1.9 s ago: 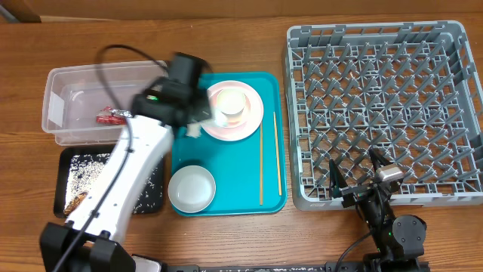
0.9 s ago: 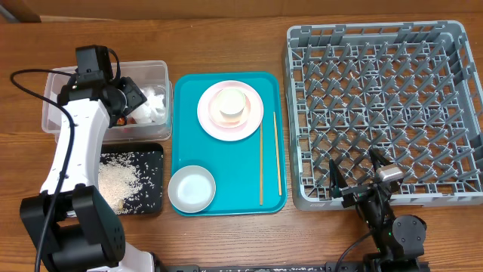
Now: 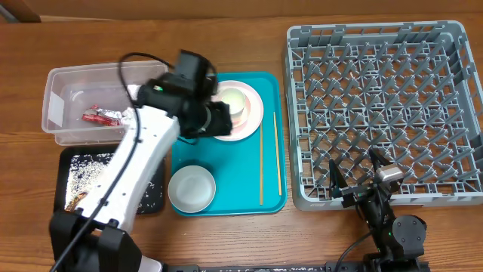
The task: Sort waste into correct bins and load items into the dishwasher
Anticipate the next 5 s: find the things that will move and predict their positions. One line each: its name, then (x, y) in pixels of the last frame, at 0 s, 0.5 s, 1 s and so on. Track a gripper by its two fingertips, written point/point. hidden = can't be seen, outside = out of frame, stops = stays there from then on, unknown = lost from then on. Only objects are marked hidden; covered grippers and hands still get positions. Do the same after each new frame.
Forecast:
white cup: (231, 104) (231, 104) (231, 104) (232, 104) (234, 105) (237, 99) (251, 69) (248, 67) (250, 79) (260, 99) (274, 114)
robot's left gripper: (209, 130)/(232, 127) (213, 150)/(232, 150) (214, 105)/(235, 102) (210, 109)/(230, 103) (216, 111)/(225, 108) (218, 110)/(218, 110) (235, 69)/(235, 69) (228, 69)/(228, 69) (233, 80)/(234, 80) (244, 97)/(244, 97) (262, 110)/(262, 110)
robot's right gripper: (331, 160)/(369, 149) (331, 160)/(369, 149) (331, 160)/(369, 149) (331, 160)/(369, 149) (331, 160)/(369, 149) (331, 160)/(369, 149) (331, 160)/(369, 149) (327, 162)/(362, 148) (329, 167)/(357, 152) (298, 138)/(310, 120) (296, 144)/(293, 119)

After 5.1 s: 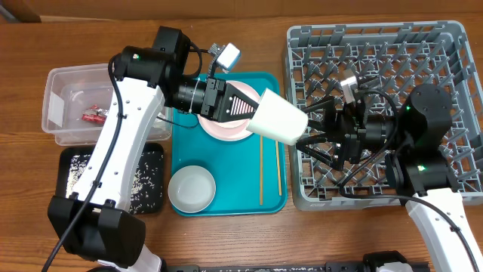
white cup: (277, 117) (277, 117) (278, 119) (277, 118) (276, 118) (276, 110) (293, 110) (314, 113) (324, 120) (320, 131) (318, 136)
robot's left gripper: (262, 110)/(262, 110) (263, 108)/(263, 108) (265, 109)/(265, 109) (265, 111)/(265, 111) (262, 115)/(263, 116) (233, 98)/(237, 99) (221, 97)/(227, 97) (218, 90)/(228, 92) (208, 85)/(229, 87) (200, 86)/(224, 88) (202, 87)/(227, 90)
robot's right gripper: (297, 143)/(293, 116) (295, 143)/(288, 120) (282, 132)/(280, 116) (280, 130)/(280, 117) (279, 127)/(280, 115) (279, 118)/(282, 107) (305, 104)/(323, 107) (333, 106)/(358, 111) (317, 124)/(341, 128) (316, 133)/(339, 137) (315, 135)/(338, 139)

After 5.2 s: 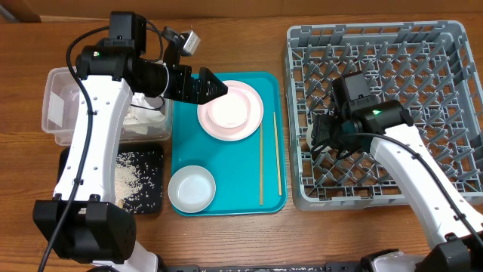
robot's left gripper: (202, 87)/(227, 90) (202, 89)/(227, 91) (207, 91)/(228, 92) (210, 97)/(237, 97) (203, 109)/(237, 102) (208, 113)/(235, 106) (210, 110)/(221, 108) (214, 110)/(216, 109) stops
robot's right gripper: (314, 135)/(338, 139) (313, 135)/(340, 140) (303, 103)/(341, 108) stops

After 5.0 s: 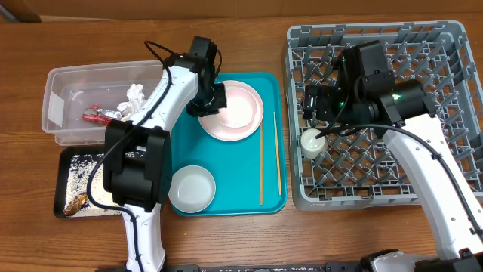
small pink bowl: (235, 107) (240, 104) (245, 101) (250, 101) (254, 103) (254, 103) (254, 103) (272, 95) (293, 85) (315, 76) (369, 51)
robot's left gripper: (216, 111)/(216, 111) (214, 103)/(214, 103) (224, 100)/(224, 100) (234, 102)/(234, 102) (236, 103)/(236, 103) (236, 103)/(236, 103) (236, 102)/(236, 102) (224, 100)/(249, 101) (227, 99)/(258, 101) stops
robot's right gripper: (302, 104)/(340, 109) (300, 96)/(338, 101) (286, 90)/(308, 92) (266, 97)/(288, 97) (269, 96)/(281, 95) (272, 96)/(280, 95) (277, 97)/(278, 97) (278, 95)/(278, 95) (300, 90)/(300, 90) (354, 75)/(354, 75) (411, 51)/(411, 51)

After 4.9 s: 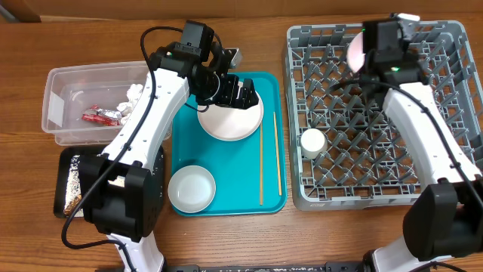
small pink bowl: (361, 52) (399, 45) (403, 54) hidden (410, 60) (406, 63) (404, 63) (404, 60) (393, 63) (382, 66) (374, 71)
robot's right gripper: (401, 56)/(402, 56) (435, 45)/(435, 45) (437, 46)/(438, 46) (431, 52)/(431, 52) (415, 54)/(415, 54) (412, 51)/(412, 51) (409, 58)/(409, 58) (409, 45)/(409, 45) (395, 50)/(395, 50) (366, 56)/(376, 43) (356, 58)/(369, 44)

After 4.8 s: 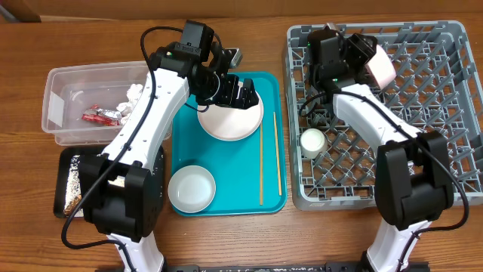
small pink bowl: (379, 66) (368, 79) (363, 90) stops
robot's left gripper: (227, 100)/(258, 101) (227, 100)/(258, 101) (227, 100)/(258, 101) (227, 100)/(258, 101) (227, 100)/(258, 101) (229, 78)/(259, 83) (165, 77)/(195, 67) (123, 78)/(153, 63) stops
robot's right gripper: (362, 56)/(374, 43) (349, 60)/(363, 44) (345, 71)/(365, 53) (338, 76)/(367, 69) (306, 67)/(330, 65) (290, 93)/(316, 98) (287, 109)/(290, 109) (257, 141)/(262, 141) (254, 145)/(262, 146) (254, 149)/(262, 150) (256, 156)/(266, 157)

